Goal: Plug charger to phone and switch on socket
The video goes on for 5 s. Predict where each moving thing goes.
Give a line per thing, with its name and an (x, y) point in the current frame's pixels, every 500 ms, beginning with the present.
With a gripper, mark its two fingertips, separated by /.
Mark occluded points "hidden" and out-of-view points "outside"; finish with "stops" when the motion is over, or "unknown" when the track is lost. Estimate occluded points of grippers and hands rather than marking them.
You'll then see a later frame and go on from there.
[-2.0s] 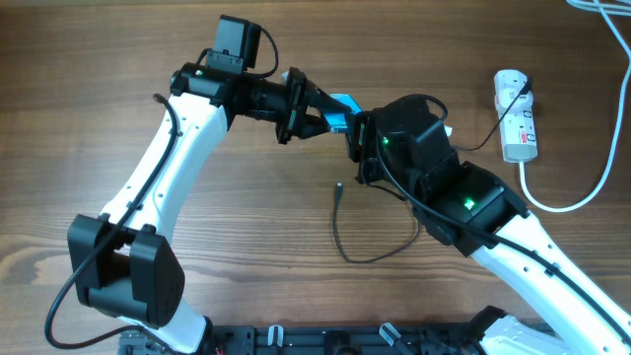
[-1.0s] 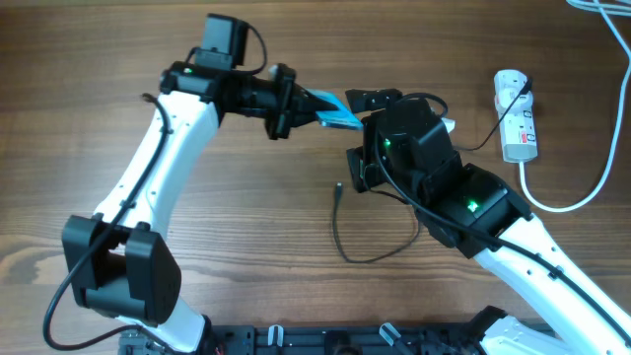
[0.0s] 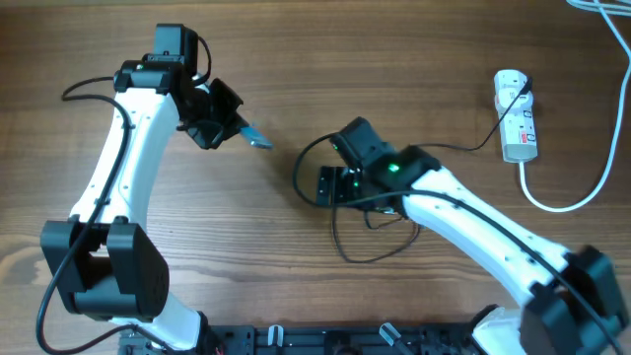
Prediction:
robot's right gripper: (321, 193)/(367, 198) (328, 206)/(355, 207) (323, 201)/(348, 203) (331, 200)/(348, 202) (330, 199)/(344, 200) (334, 197)/(345, 198) (335, 200)/(347, 201) (331, 198)/(340, 199) (333, 201)/(343, 202) stops

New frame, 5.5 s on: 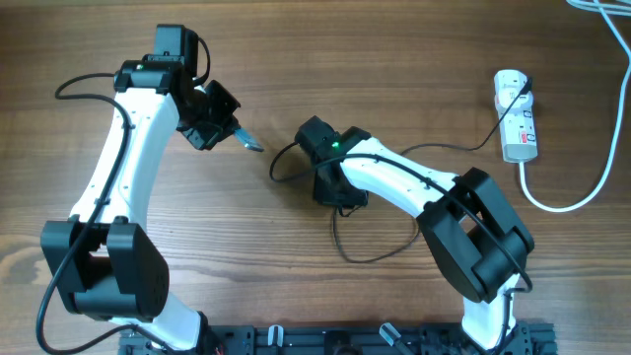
blue Galaxy phone: (237, 130) (237, 130) (264, 84) (274, 55) (303, 78) (310, 86) (313, 89) (315, 91) (313, 90) stops
black charging cable: (411, 191) (411, 191) (406, 191) (401, 188) (398, 185) (399, 183) (399, 181) stops
robot's left gripper: (237, 129)/(237, 129) (238, 128)/(238, 128) (271, 88)/(272, 88) (285, 63)/(285, 63) (313, 85)/(314, 85) (319, 95)/(320, 95) (323, 98)/(323, 98) stops
robot's right gripper: (336, 201)/(342, 201) (339, 201)/(339, 201) (325, 200)/(326, 200) (319, 193)/(319, 192) (317, 188)/(318, 188) (325, 184)/(325, 184) (325, 177)/(325, 177) (325, 174)/(326, 174) (321, 172)/(322, 172) stops

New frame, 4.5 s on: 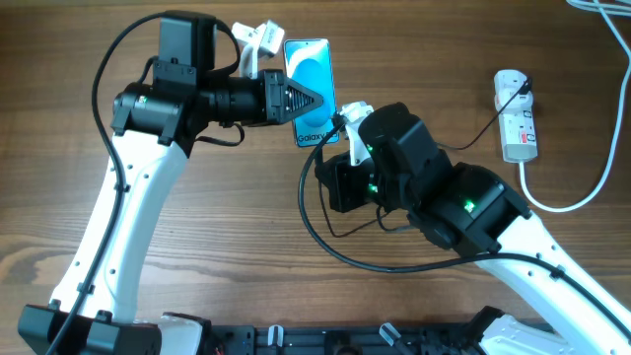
blue Galaxy phone: (311, 93) (310, 93) (309, 92) (306, 91) (303, 89) (298, 91) (290, 100) (302, 123) (321, 140) (321, 146) (321, 148)
robot's left gripper: (318, 100)/(319, 100) (318, 101)/(319, 101) (318, 100)/(318, 100) (316, 100)/(316, 100) (312, 96)/(312, 96) (312, 102)/(313, 102) (294, 106)/(294, 106) (313, 141)/(313, 141) (326, 150)/(326, 150) (327, 154)/(327, 154) (325, 155)/(326, 155)
robot's right gripper: (319, 171)/(320, 171) (319, 170)/(319, 170) (318, 168)/(319, 168) (318, 165)/(319, 165) (314, 160)/(317, 159) (308, 154)/(322, 149) (304, 185)/(352, 169) (304, 183)/(354, 175) (309, 190)/(359, 183) (343, 186)/(395, 189) (342, 184)/(394, 187)

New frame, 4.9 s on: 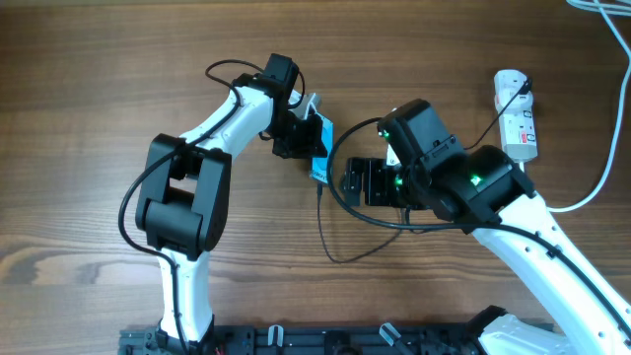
robot's left gripper: (325, 155)/(326, 155) (324, 158)/(325, 158) (320, 160)/(326, 159) (310, 162)/(324, 160) (302, 162)/(323, 160) (280, 162)/(320, 155) (200, 123)/(248, 104) (191, 122)/(240, 102) stops
robot's right gripper: (342, 184)/(394, 187) (342, 184)/(394, 187) (342, 184)/(394, 187) (342, 184)/(394, 187) (343, 186)/(395, 188) (351, 187)/(404, 188) (415, 158)/(467, 173) (557, 99)/(601, 138) (566, 107)/(605, 141) (541, 113)/(580, 141) (534, 108)/(572, 135)

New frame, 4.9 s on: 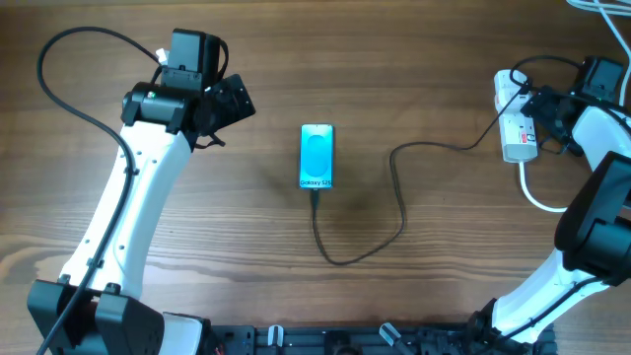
robot's right gripper: (536, 108)/(573, 135) (531, 111)/(569, 138) (532, 113)/(568, 140) (530, 112)/(566, 140) (527, 114)/(562, 142) (536, 124)/(575, 155) (545, 113)/(592, 148) (492, 157)/(550, 175) (493, 205)/(552, 222) (486, 205)/(545, 221) (461, 177)/(518, 177)

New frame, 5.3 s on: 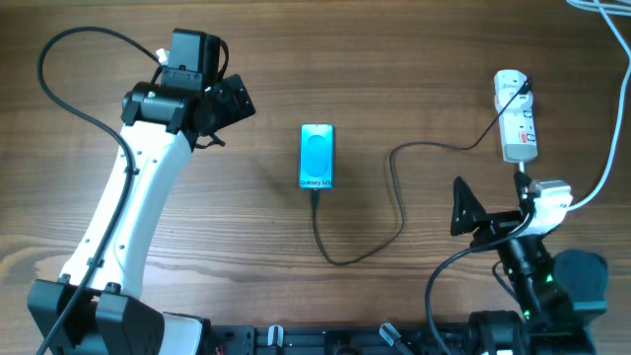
robot's left gripper: (190, 122)/(239, 102) (190, 122)/(239, 102) (190, 122)/(239, 102) (190, 122)/(239, 102) (190, 122)/(239, 102) (190, 122)/(239, 102) (190, 122)/(239, 102) (190, 122)/(239, 102) (190, 122)/(239, 102) (193, 148)/(239, 128) (188, 165)/(236, 154)
robot's right gripper: (457, 179)/(513, 173) (448, 184)/(503, 173) (448, 182)/(503, 169) (449, 183)/(501, 178) (449, 184)/(504, 177) stops

